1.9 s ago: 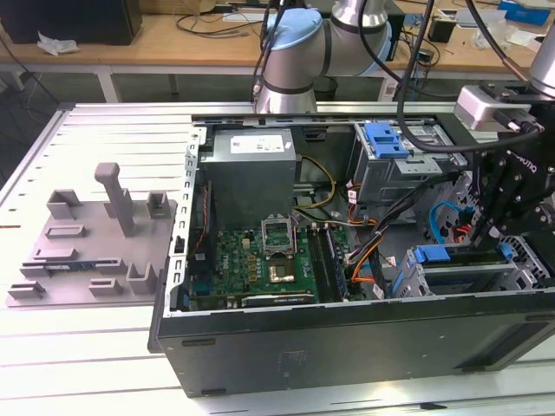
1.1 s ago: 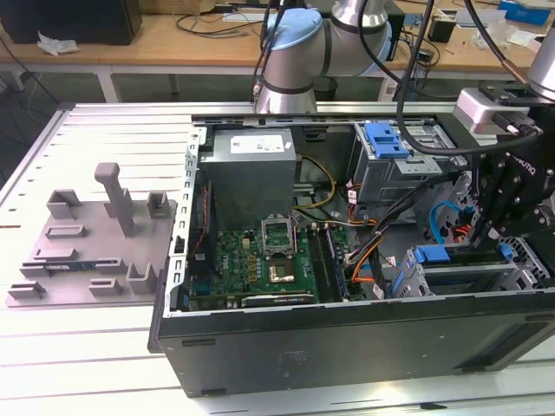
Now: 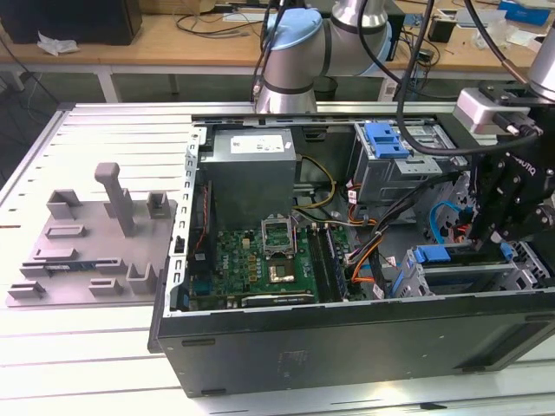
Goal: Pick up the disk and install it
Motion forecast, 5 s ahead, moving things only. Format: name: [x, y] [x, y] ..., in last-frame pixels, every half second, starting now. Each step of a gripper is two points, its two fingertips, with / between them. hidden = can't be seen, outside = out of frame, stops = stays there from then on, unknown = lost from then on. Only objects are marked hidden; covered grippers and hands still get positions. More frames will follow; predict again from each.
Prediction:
gripper: [479, 235]/[488, 247] [485, 226]/[495, 239] [491, 217]/[501, 230] [494, 211]/[504, 223] [494, 211]/[504, 223] [494, 211]/[504, 223] [494, 211]/[504, 224] [485, 199]/[495, 210] [475, 196]/[485, 207] stops

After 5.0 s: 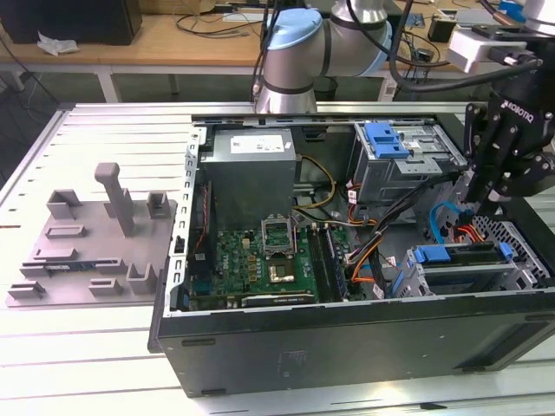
gripper: [475, 199]/[485, 211] [481, 199]/[491, 211] [473, 201]/[484, 212] [474, 205]/[484, 217] [470, 206]/[481, 218] [467, 207]/[477, 219] [465, 208]/[475, 220] [463, 205]/[472, 216] stops

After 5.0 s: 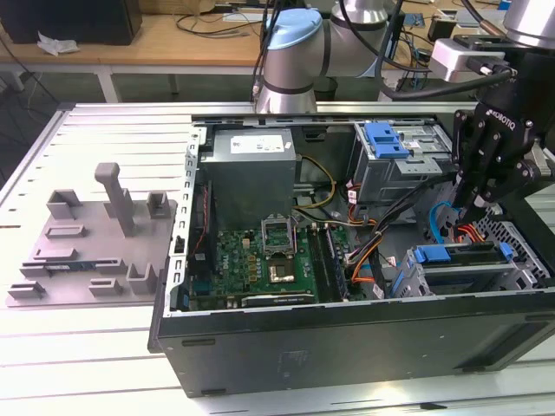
gripper: [462, 205]/[471, 216] [465, 209]/[467, 213] [465, 209]/[468, 213] [466, 211]/[469, 215] [467, 214]/[470, 218] [470, 218]/[473, 222] [473, 221]/[476, 226] stops

